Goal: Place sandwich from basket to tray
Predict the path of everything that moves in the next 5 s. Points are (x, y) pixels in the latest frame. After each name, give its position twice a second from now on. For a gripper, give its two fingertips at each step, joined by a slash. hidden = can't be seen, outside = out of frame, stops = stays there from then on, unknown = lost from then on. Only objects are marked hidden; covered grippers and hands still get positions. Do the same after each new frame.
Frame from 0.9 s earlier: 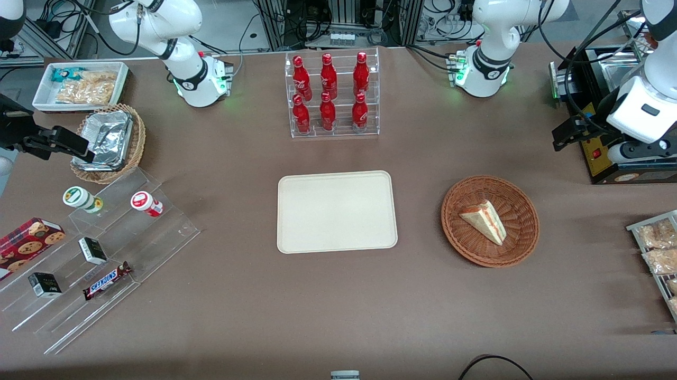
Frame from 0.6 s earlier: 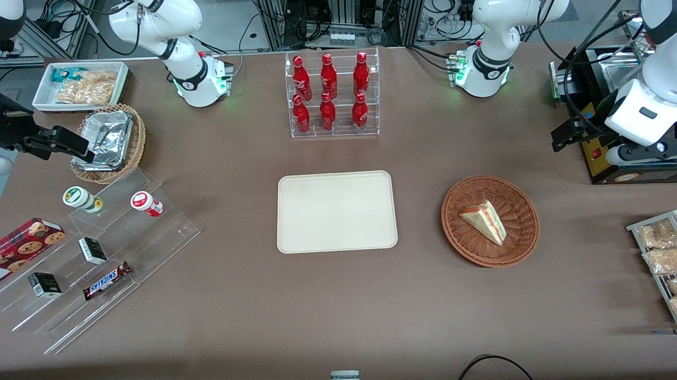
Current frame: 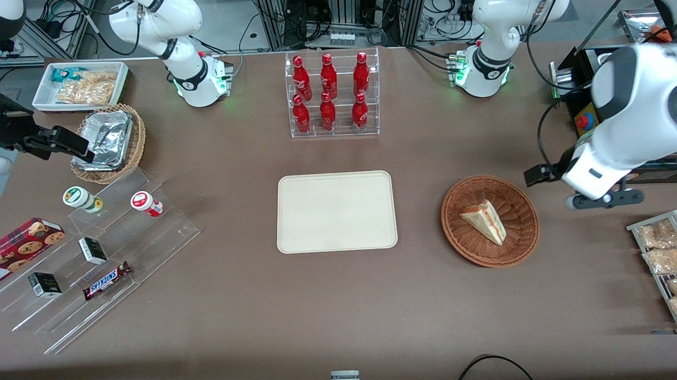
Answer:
triangular sandwich: (484, 221) (484, 221) (484, 221) (484, 221) (484, 221) (497, 218) (463, 212) (399, 212) (371, 213) (359, 212) (346, 211)
gripper: (529, 183)/(566, 179) (495, 204)/(521, 187) (484, 217)/(500, 196) (474, 219)/(490, 198) (475, 221)/(489, 203) (486, 218)/(491, 211) (471, 202)/(476, 197) (391, 195)/(396, 193) (349, 200)/(354, 199) (339, 199)/(345, 198) (332, 200)/(350, 199)

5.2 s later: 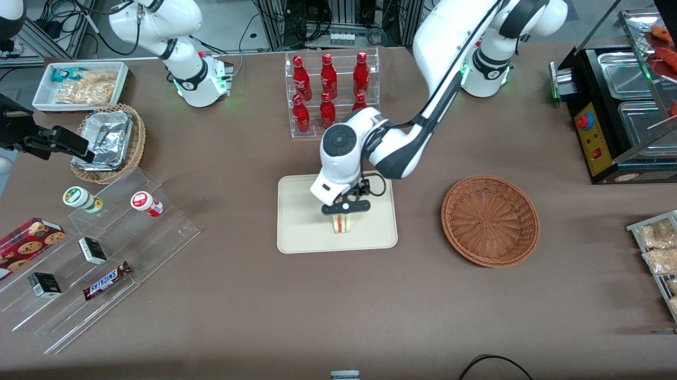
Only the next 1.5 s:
gripper: (333, 201)/(357, 198) (419, 189)/(452, 174) (508, 170)/(545, 157) (560, 141)/(601, 136)

